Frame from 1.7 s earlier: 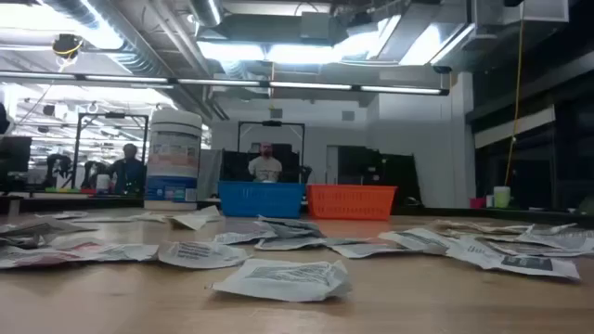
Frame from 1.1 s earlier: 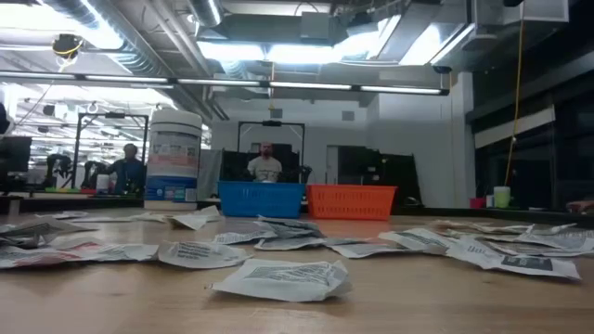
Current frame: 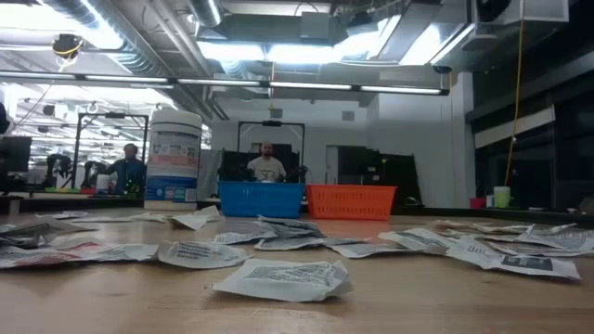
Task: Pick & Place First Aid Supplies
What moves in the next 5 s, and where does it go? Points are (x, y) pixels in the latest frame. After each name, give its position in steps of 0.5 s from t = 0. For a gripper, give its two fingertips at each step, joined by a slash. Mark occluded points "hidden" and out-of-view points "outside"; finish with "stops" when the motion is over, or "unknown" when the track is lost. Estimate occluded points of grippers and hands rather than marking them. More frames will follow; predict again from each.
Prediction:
robot's right gripper: outside (400, 21)/(398, 26) (396, 80)/(397, 85) (402, 135)/(404, 139) (418, 190)/(424, 186) (423, 201)/(430, 195) (429, 222)/(435, 215) (424, 226)/(430, 218) (423, 231)/(430, 222) (429, 244)/(436, 236) (428, 241)/(429, 240)

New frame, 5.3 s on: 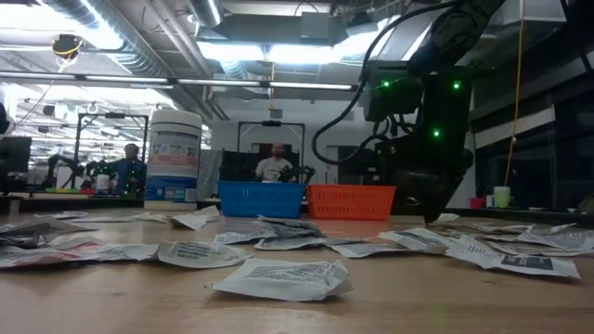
small white bandage packet: (443, 219) (414, 223) (402, 224) (398, 225) (398, 225) (398, 225) (398, 223) (397, 220) (382, 203) (342, 160) (317, 124)
robot's right gripper: (423, 236)/(423, 236) (391, 224)/(391, 224) (373, 218)/(374, 218) (366, 200)/(372, 205) (393, 201)/(403, 201) (386, 224)/(399, 225) (386, 231)/(393, 230) (389, 227)/(393, 227) (374, 186)/(376, 188) (341, 138)/(342, 139) (315, 94)/(315, 94)

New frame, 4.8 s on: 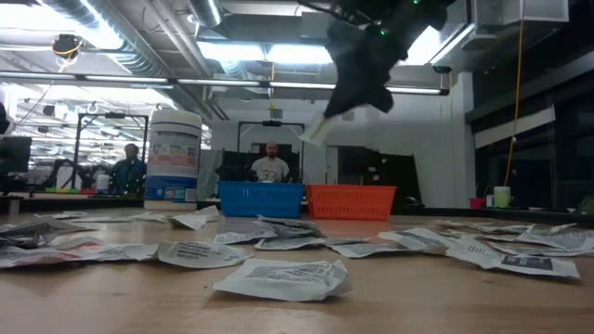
small white bandage packet: (317, 130) (315, 116) (323, 126) (342, 156) (354, 175) hidden hidden hidden hidden hidden hidden
robot's right gripper: (322, 107)/(323, 108) (316, 94)/(317, 95) (332, 112)/(333, 112) (349, 151)/(350, 151) (355, 166)/(355, 166) (355, 170)/(357, 169) (360, 170)/(363, 167) (353, 137)/(361, 140) (385, 113)/(394, 121) (431, 96)/(440, 106) (464, 126)/(473, 131)

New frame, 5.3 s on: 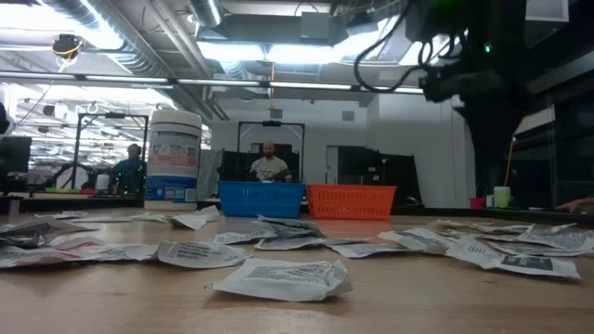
long white bandage packet: (492, 228) (492, 228) (492, 228) (490, 227) (470, 223) (446, 217) (421, 206) (395, 172) (370, 138) (344, 130) (338, 149)
robot's right gripper: (477, 170)/(487, 171) (474, 199)/(490, 204) (467, 220)/(486, 228) (465, 224)/(482, 231) (466, 225)/(468, 226) (459, 220)/(460, 220) (425, 182)/(426, 182) (402, 146)/(402, 146) (379, 113)/(379, 113) (353, 104)/(353, 104) (345, 128)/(345, 128)

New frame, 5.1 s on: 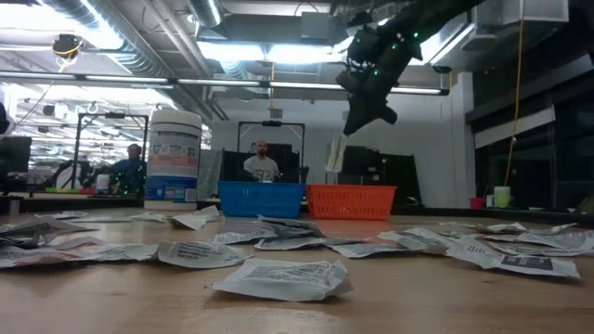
long white bandage packet: (337, 153) (348, 173) (351, 187) hidden hidden hidden hidden hidden hidden hidden hidden
robot's right gripper: (346, 133)/(346, 133) (355, 158)/(355, 158) (353, 168)/(353, 168) (350, 167)/(355, 169) (346, 144)/(353, 149) (358, 111)/(365, 119) (422, 96)/(427, 108) (534, 152)/(543, 160) (562, 204)/(577, 211) (558, 225)/(576, 233) (541, 229)/(559, 237)

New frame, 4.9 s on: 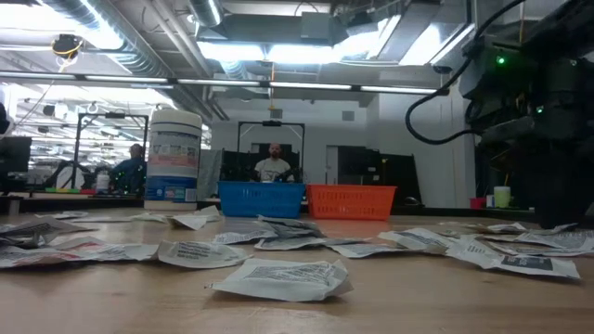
small white bandage packet: (552, 230) (552, 231) (541, 226) (489, 184) (420, 126) (373, 103) (360, 132) (347, 161) (353, 177) hidden hidden
robot's right gripper: (541, 229)/(559, 237) (550, 232)/(555, 235) (531, 221)/(532, 222) (476, 156)/(476, 157) (412, 84)/(412, 84) (368, 86)/(368, 86) (344, 114)/(344, 114) (350, 147)/(350, 147) (353, 168)/(354, 168) (353, 169)/(355, 169) (349, 159)/(355, 161)

